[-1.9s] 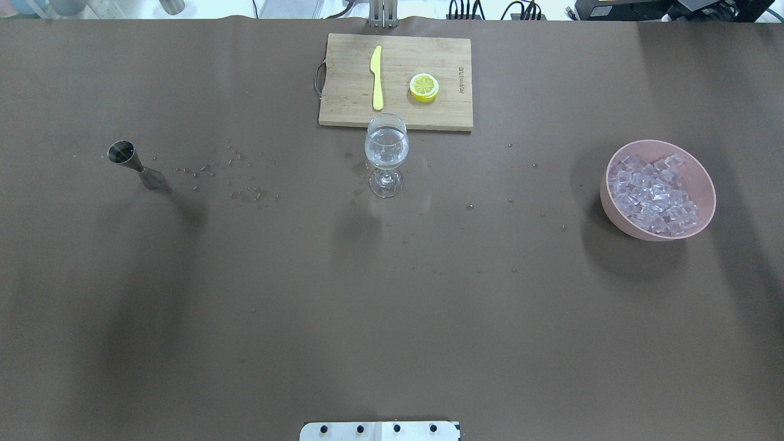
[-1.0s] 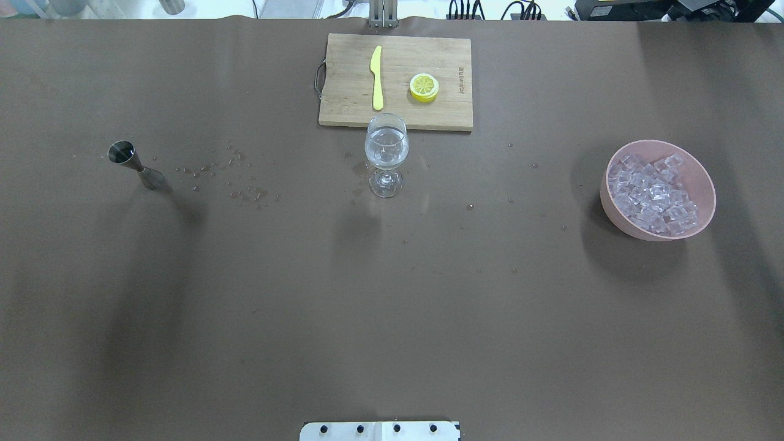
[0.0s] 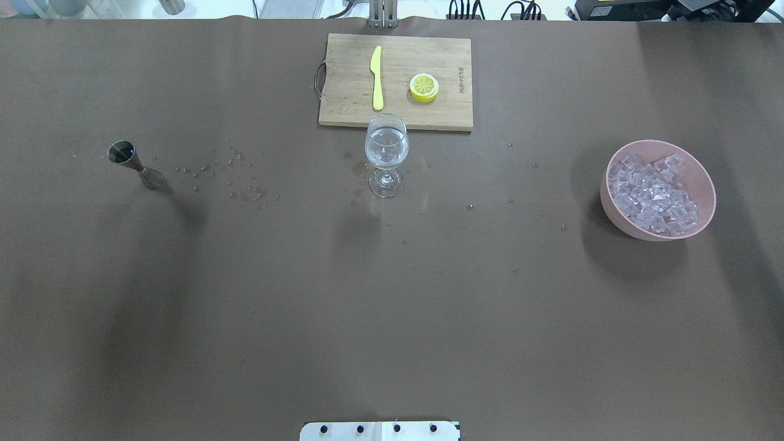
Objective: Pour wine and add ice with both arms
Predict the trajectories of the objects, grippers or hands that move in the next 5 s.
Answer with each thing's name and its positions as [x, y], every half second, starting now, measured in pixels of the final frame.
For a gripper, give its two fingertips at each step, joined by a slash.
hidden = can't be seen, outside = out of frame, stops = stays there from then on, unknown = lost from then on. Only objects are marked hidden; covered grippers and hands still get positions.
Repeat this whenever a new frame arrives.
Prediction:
robot's left gripper: outside outside outside outside [33, 130]/[93, 119] [91, 174]/[147, 163] [102, 193]/[153, 178] [120, 187]/[167, 171] [120, 182]/[166, 166] [116, 184]/[160, 167] [113, 183]/[155, 165]

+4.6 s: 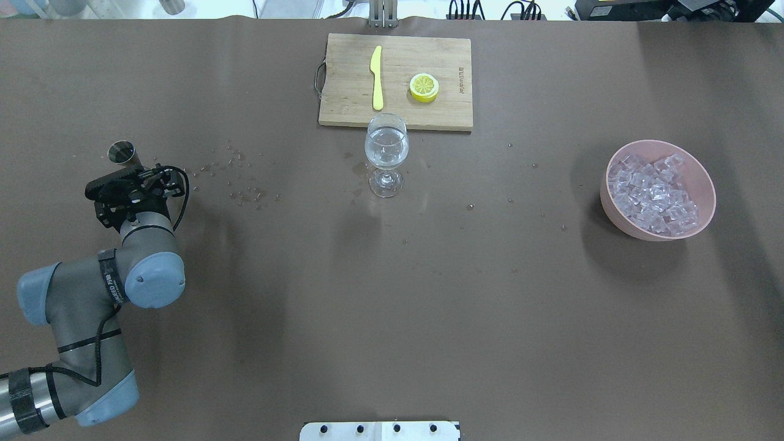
steel jigger: [137, 165] [137, 165] [137, 165] [137, 165] [137, 165] [137, 165] [135, 158] [134, 138] [148, 109] [171, 90] [190, 77]
robot's left gripper: [115, 184]/[158, 167] [113, 182]/[154, 165] [110, 176]/[149, 160] [113, 172]/[151, 157] [123, 167]/[150, 156] [123, 164]/[145, 155] [127, 155]/[138, 151] [132, 127]/[144, 122] [147, 106]/[159, 101] [173, 86]/[186, 83] [205, 70]/[219, 68]

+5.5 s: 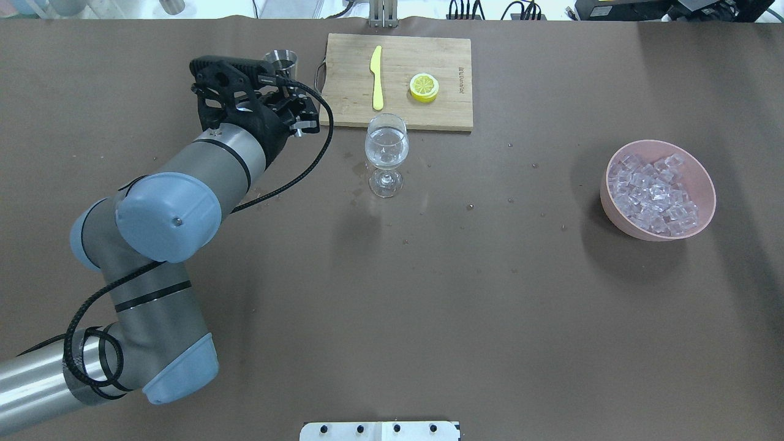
steel jigger: [288, 86] [323, 111] [336, 124] [347, 136] [347, 134] [347, 133] [344, 130] [346, 126] hidden hidden hidden
robot's left gripper: [284, 88]/[298, 89] [333, 125]/[345, 130] [347, 126]/[359, 133] [340, 133]/[351, 141] [338, 143]/[348, 152] [335, 133]/[345, 143] [332, 121]/[341, 131] [328, 117]/[337, 128] [327, 112]/[335, 124] [320, 90]/[327, 103] [320, 70]/[325, 84]

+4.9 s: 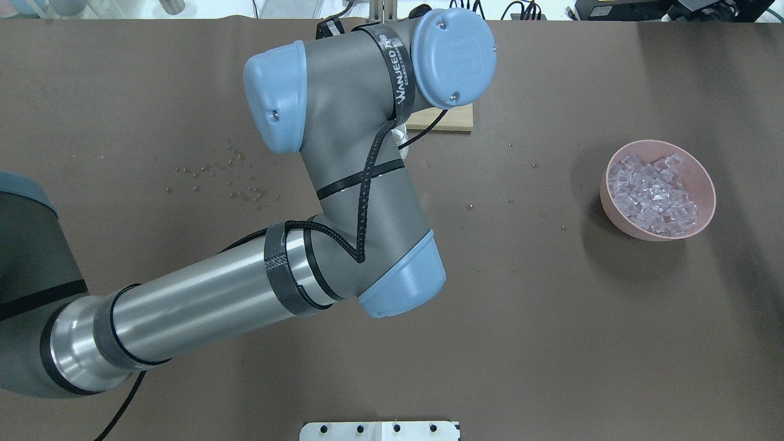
steel jigger: hidden hidden hidden hidden hidden [212, 46] [183, 59] [155, 72] [134, 85] [127, 99] [122, 112]
robot's left gripper: [321, 72]/[327, 86] [323, 87]/[327, 101] [314, 97]/[320, 110] [308, 90]/[314, 104] [270, 61]/[281, 73] [215, 32]/[229, 41] [164, 36]/[178, 42] [151, 68]/[163, 71] [124, 83]/[135, 82] [117, 98]/[129, 97] [121, 107]/[133, 105]

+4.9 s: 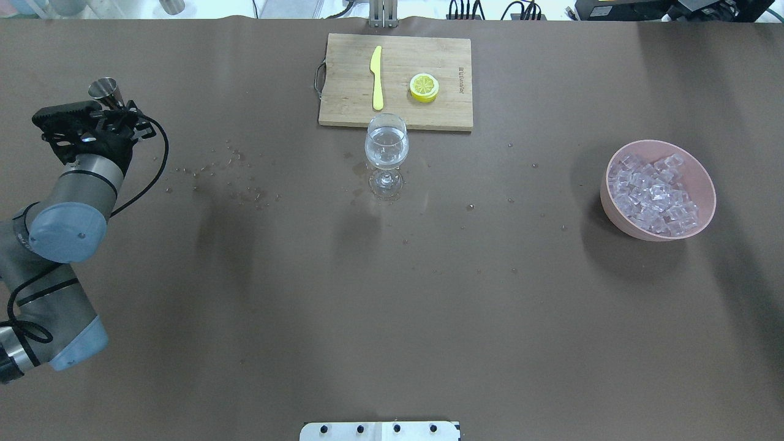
steel jigger: [121, 110] [128, 121] [132, 128] [138, 136] [141, 142] [142, 145] [147, 152] stops
robot's left gripper: [121, 105]/[132, 104] [127, 116]/[138, 114] [131, 129]/[142, 127] [135, 135]/[147, 133] [138, 137]/[150, 136] [139, 141]/[150, 139] [139, 142]/[153, 140] [131, 144]/[161, 140] [123, 147]/[168, 141] [100, 154]/[149, 149] [99, 172]/[148, 167]

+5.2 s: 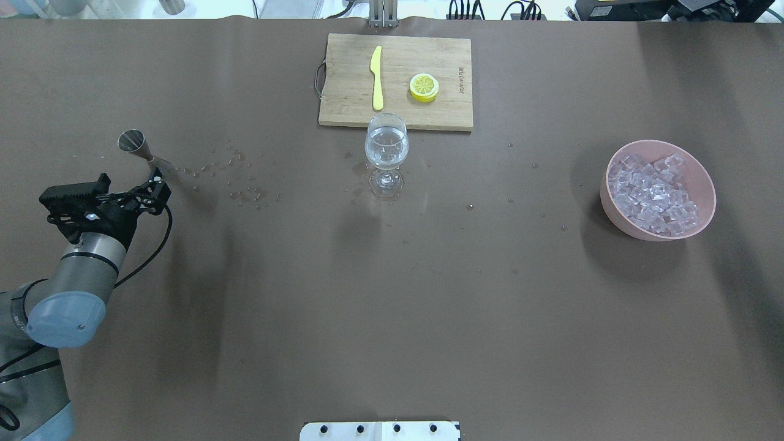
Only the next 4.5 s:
robot's left gripper: [106, 174]/[155, 169] [92, 179]/[145, 175] [57, 143]/[118, 148] outside/[46, 88] outside outside outside stops
robot's right gripper: outside outside [766, 138]/outside [695, 149]/[742, 145] [655, 165]/[703, 156] [648, 165]/[696, 157] [634, 166]/[679, 161] [636, 174]/[680, 169] [634, 193]/[678, 189] [634, 197]/[677, 192]

